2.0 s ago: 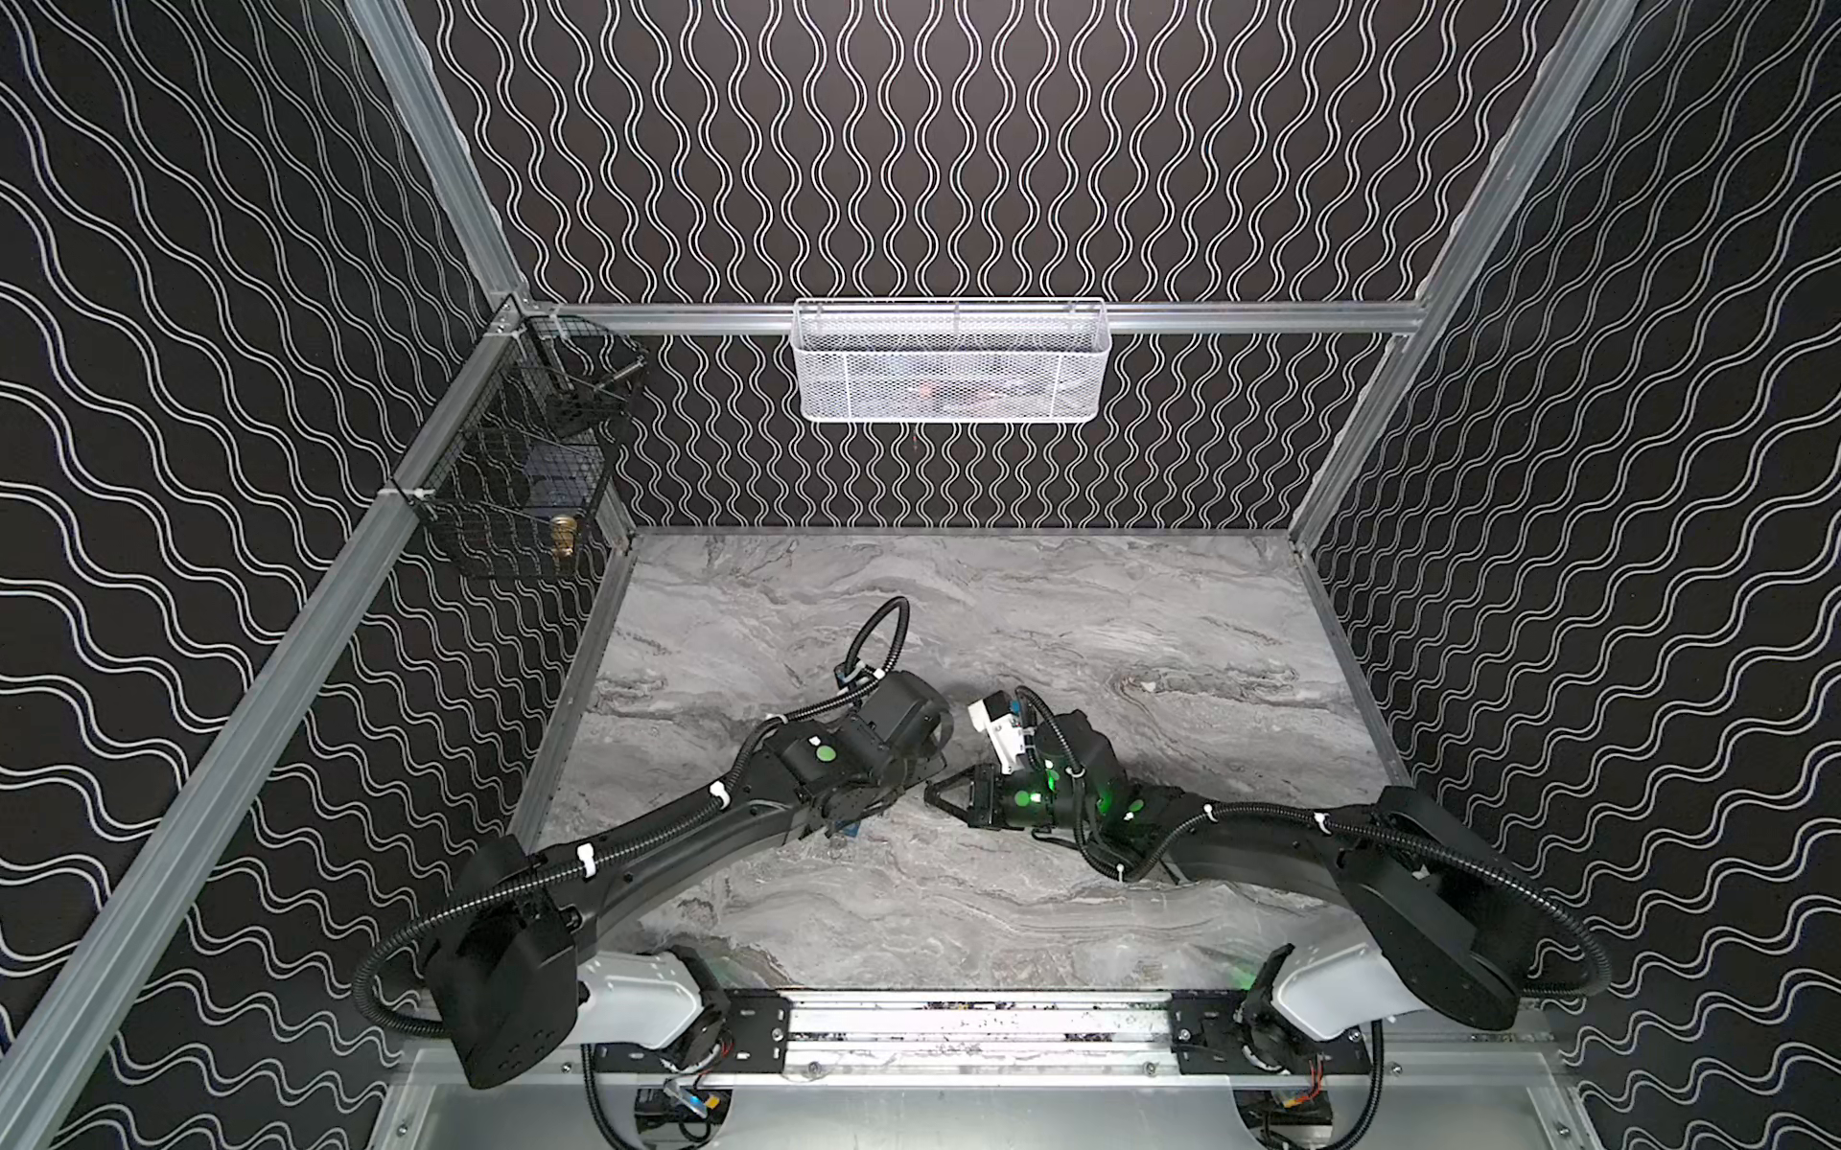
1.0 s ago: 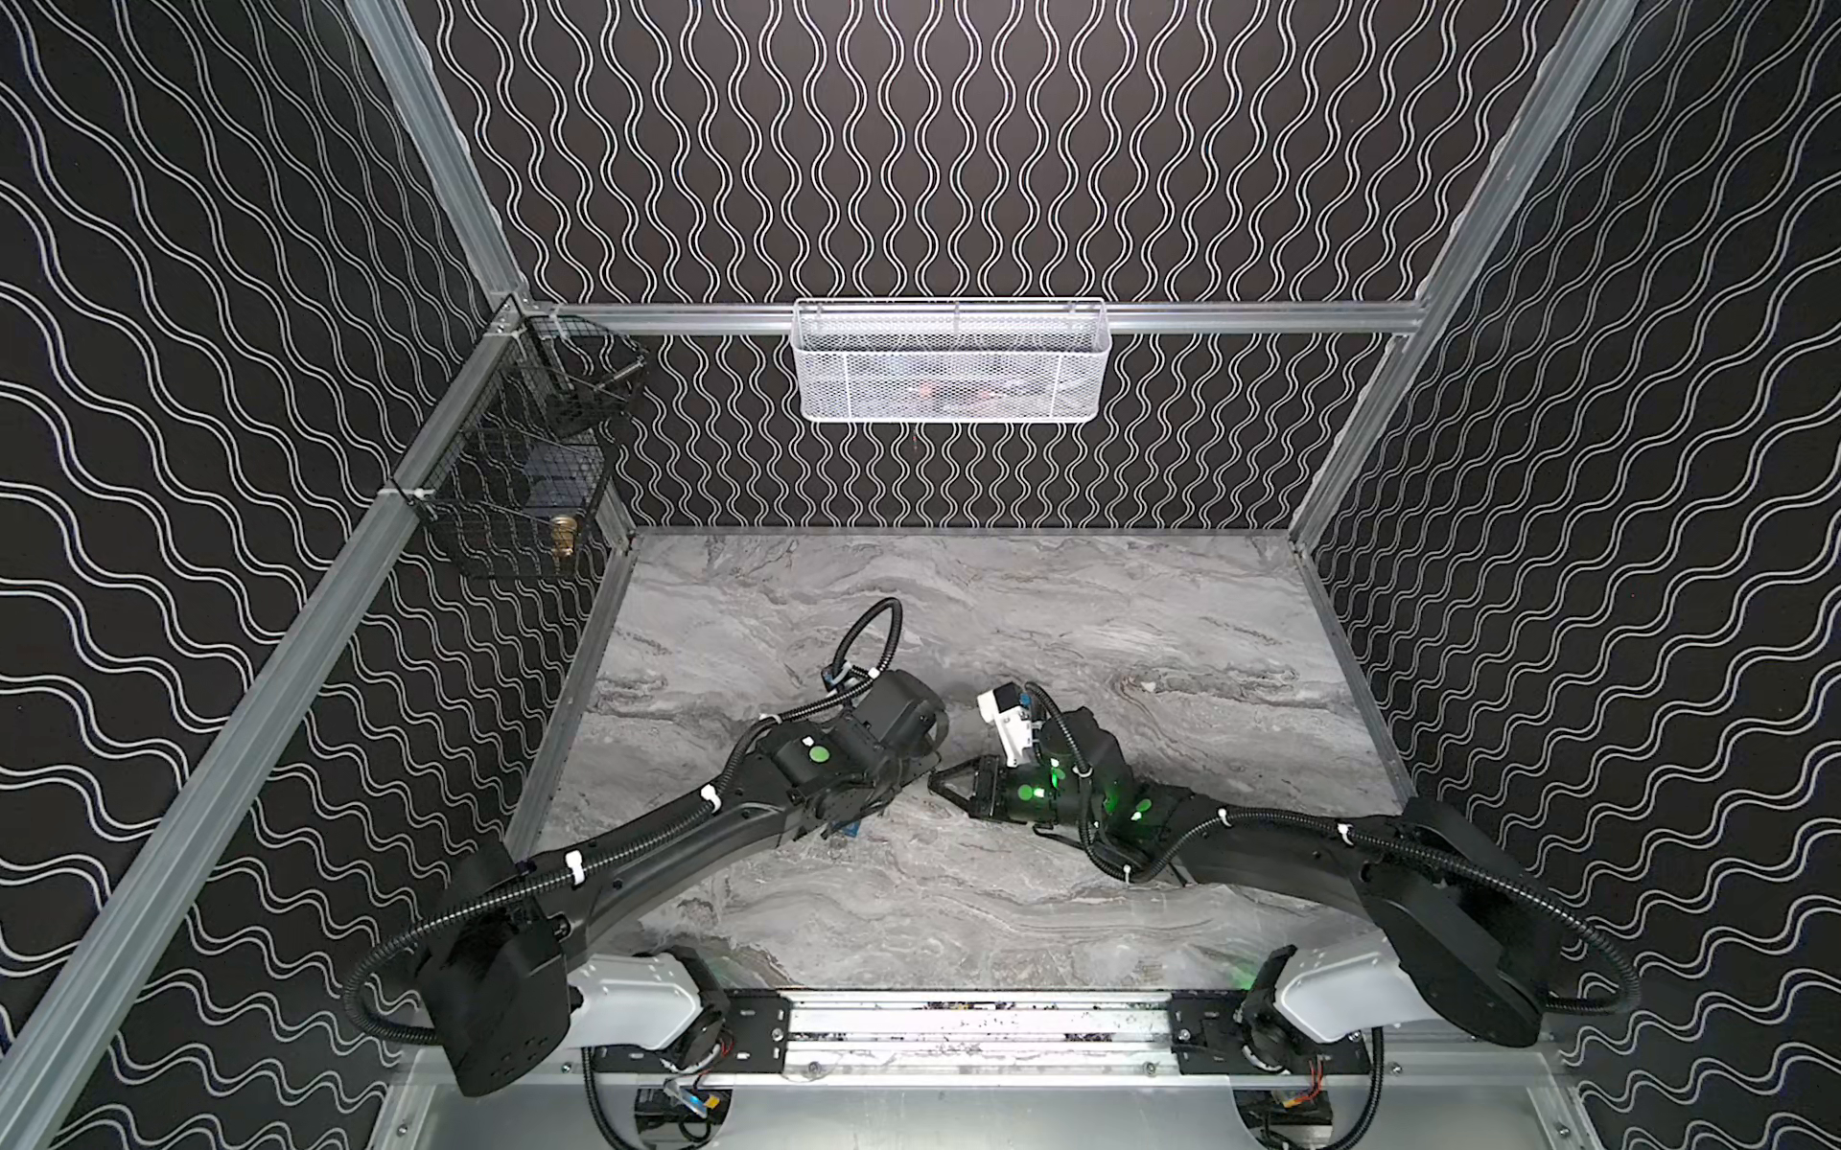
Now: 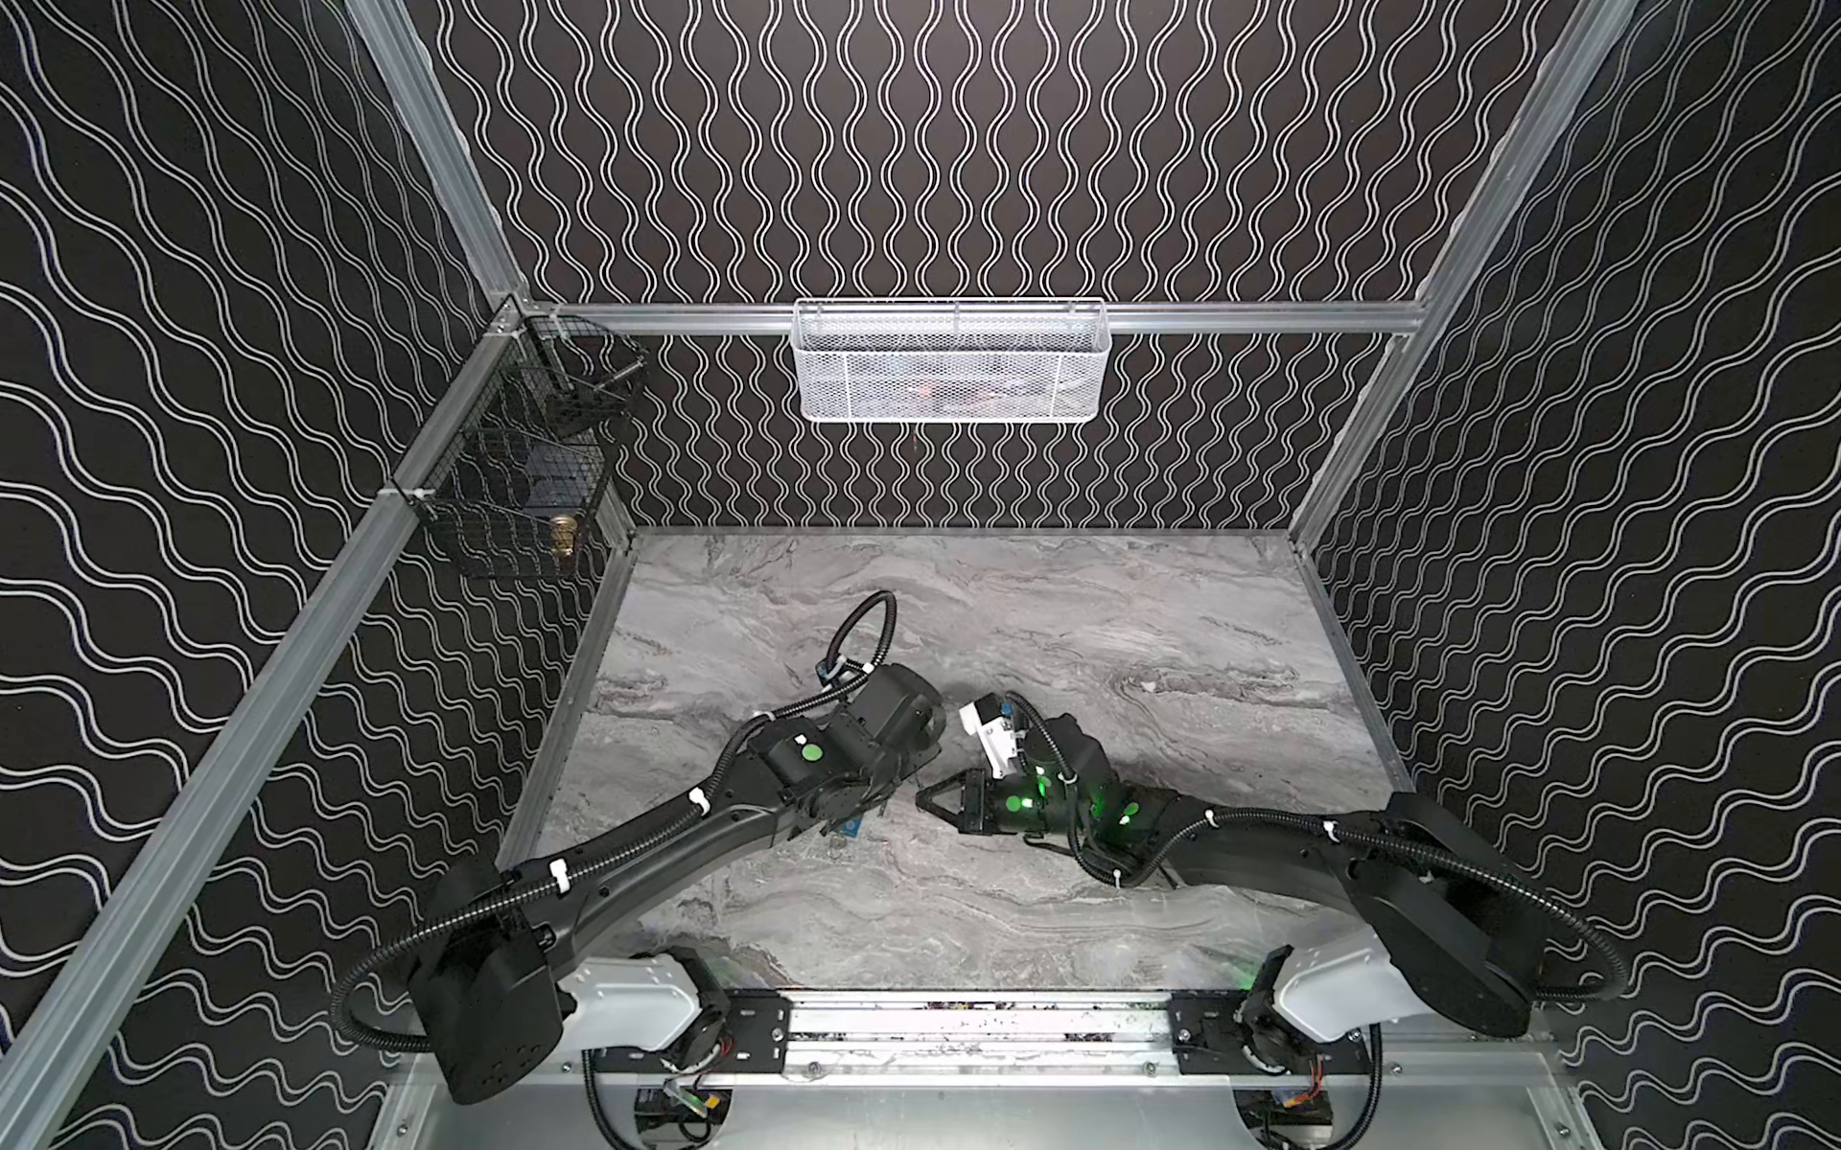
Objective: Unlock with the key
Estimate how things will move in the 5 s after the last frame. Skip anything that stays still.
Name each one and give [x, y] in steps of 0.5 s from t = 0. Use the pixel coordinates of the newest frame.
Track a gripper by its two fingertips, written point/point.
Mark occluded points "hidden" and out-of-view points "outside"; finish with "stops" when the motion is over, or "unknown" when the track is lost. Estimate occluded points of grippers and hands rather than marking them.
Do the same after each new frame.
robot's right gripper: [918, 800]/[919, 800] [922, 786]/[923, 786] [924, 784]/[925, 785] [929, 778]/[930, 778] [937, 771]/[938, 771] [932, 783]/[933, 783] [931, 774]/[932, 775] [927, 773]/[928, 773] [932, 766]/[933, 766] [930, 758]/[931, 759] [935, 761]/[946, 761]

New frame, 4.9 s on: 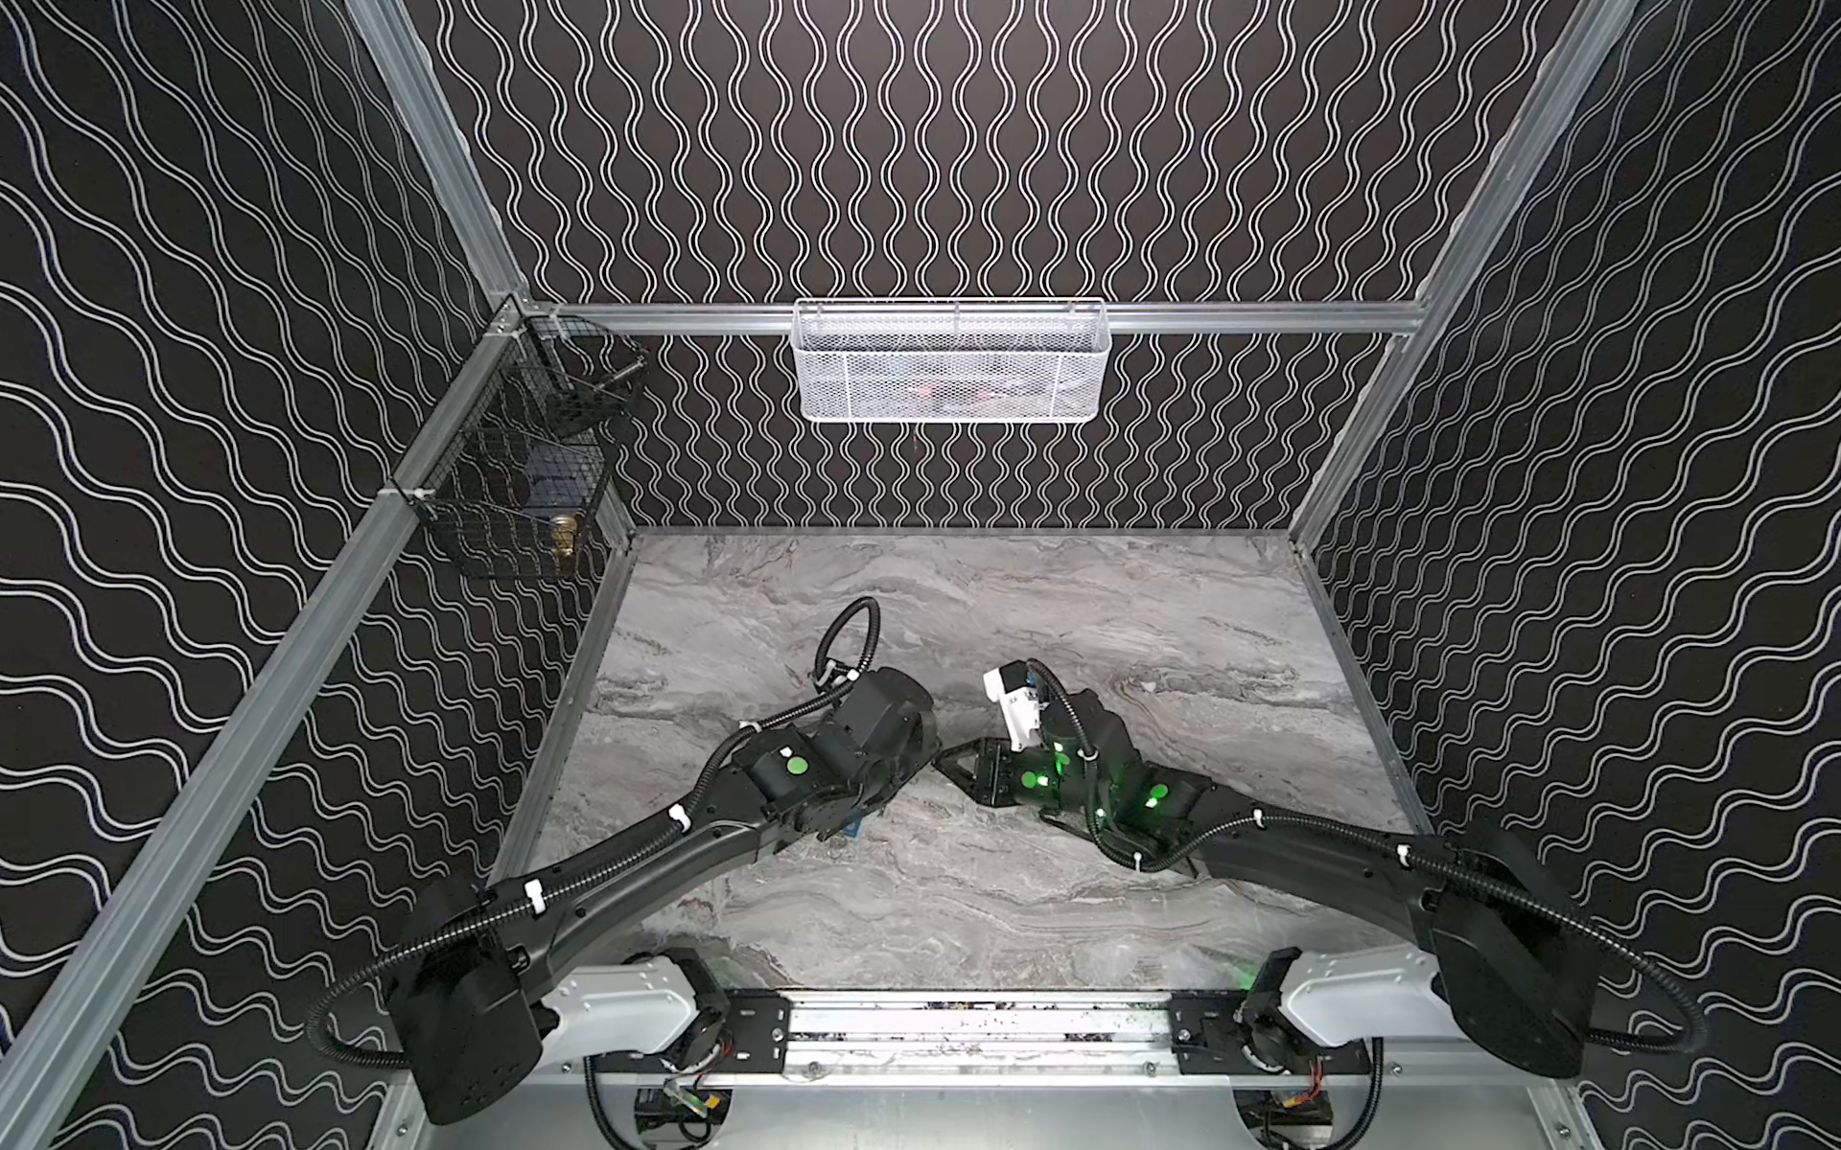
robot's left gripper: [914, 744]/[932, 727] [909, 739]/[927, 723] [911, 739]/[929, 723] [901, 722]/[919, 705] [901, 719]/[918, 703] [899, 716]/[916, 700] [901, 716]/[918, 699] [902, 714]/[919, 697] [904, 711]/[921, 694] [914, 705]/[929, 688] [920, 686]/[935, 669]
robot's right gripper: [933, 760]/[944, 760] [930, 763]/[935, 764] [930, 756]/[931, 756] [924, 755]/[931, 755] [929, 746]/[945, 749] [922, 739]/[935, 743] [919, 731]/[928, 733] [918, 728]/[923, 729] [916, 727]/[917, 727] [921, 720]/[922, 721] [929, 702]/[929, 703]

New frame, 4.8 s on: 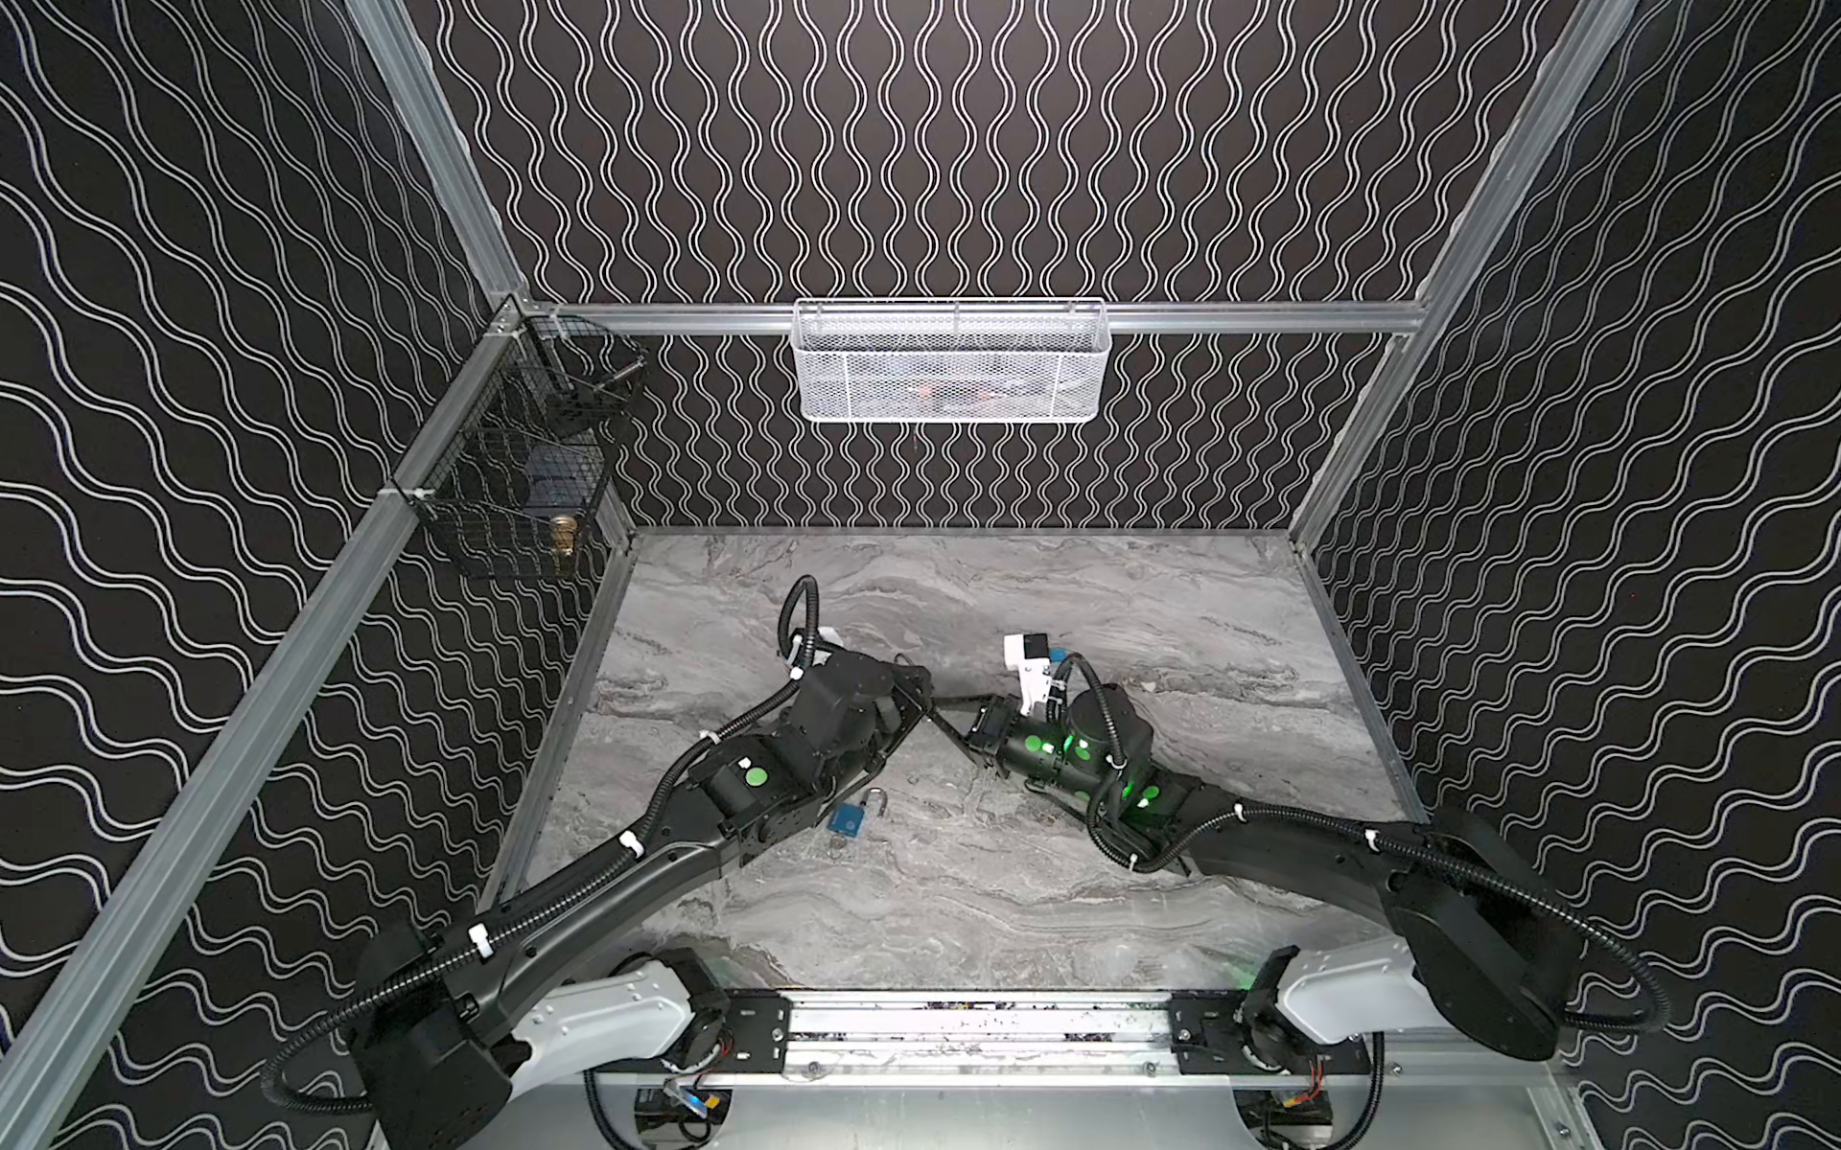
black padlock: [912, 678] [916, 660] [901, 669] [905, 703] [908, 714] [909, 713] [911, 713] [912, 713] [918, 720] [918, 733] hidden
robot's left gripper: [916, 693]/[931, 676] [929, 665]/[947, 651] [891, 685]/[916, 685] [887, 724]/[909, 738] [900, 717]/[922, 733] [902, 717]/[923, 733] [903, 716]/[924, 731] [903, 717]/[924, 732] [906, 714]/[927, 728] [905, 722]/[927, 734] [921, 785]/[945, 790]
robot's right gripper: [923, 707]/[924, 707] [938, 703]/[947, 708] [972, 691]/[998, 691] [968, 693]/[1004, 684] [924, 692]/[965, 677] [908, 684]/[950, 668] [910, 691]/[954, 673] [919, 685]/[966, 667] [936, 699]/[983, 681] [991, 701]/[1039, 691] [1027, 739]/[1070, 742]

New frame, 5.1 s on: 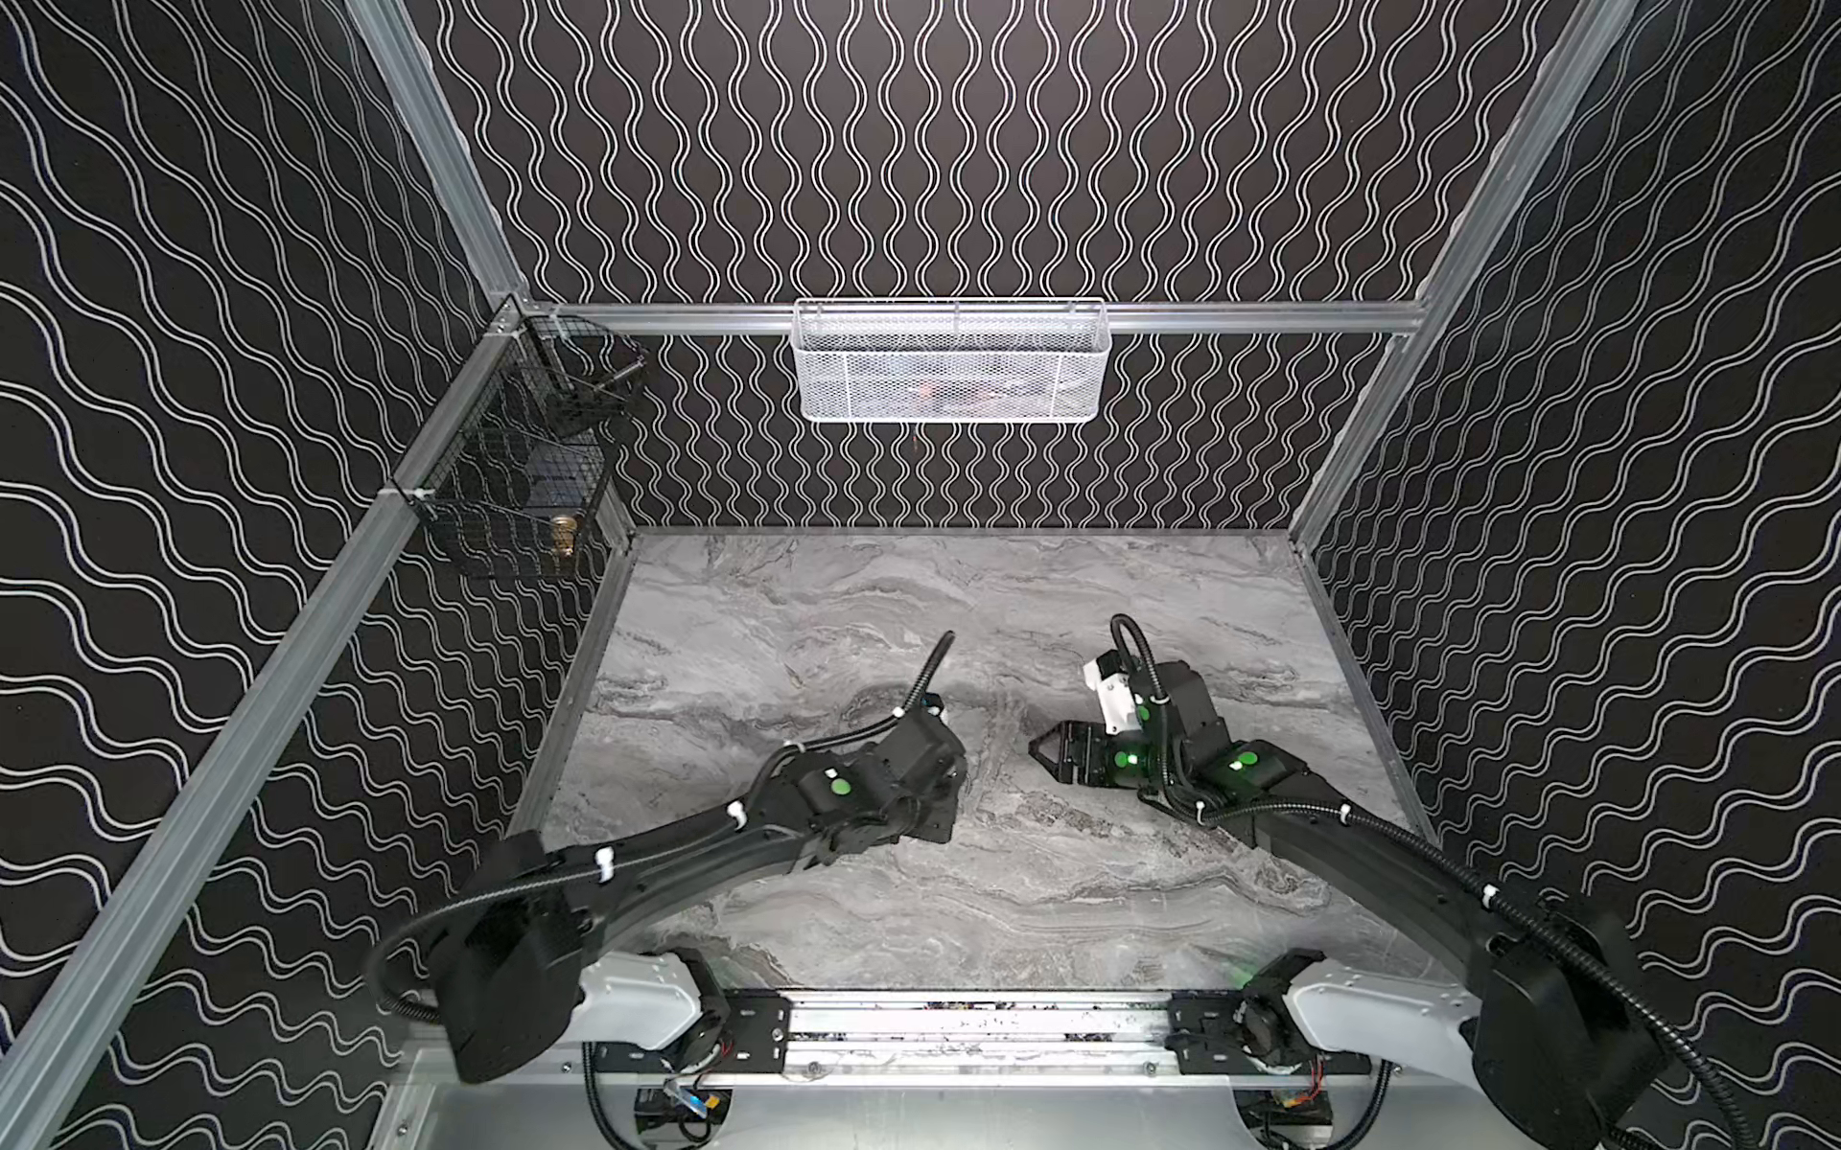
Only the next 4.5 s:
robot's left gripper: [928, 797]/[952, 802] [922, 831]/[945, 836] [915, 838]/[938, 844] [915, 833]/[944, 839] [911, 820]/[955, 828] [907, 811]/[976, 825] [917, 807]/[990, 817] [796, 711]/[868, 692] [644, 747]/[715, 721] [691, 706]/[761, 701]
robot's right gripper: [1030, 749]/[1074, 753] [1037, 773]/[1080, 781] [1039, 769]/[1082, 778] [1037, 767]/[1079, 776] [1034, 767]/[1076, 777] [1034, 761]/[1075, 770] [1039, 754]/[1081, 764] [1097, 691]/[1158, 713] [1240, 706]/[1310, 744] [1212, 672]/[1282, 690]

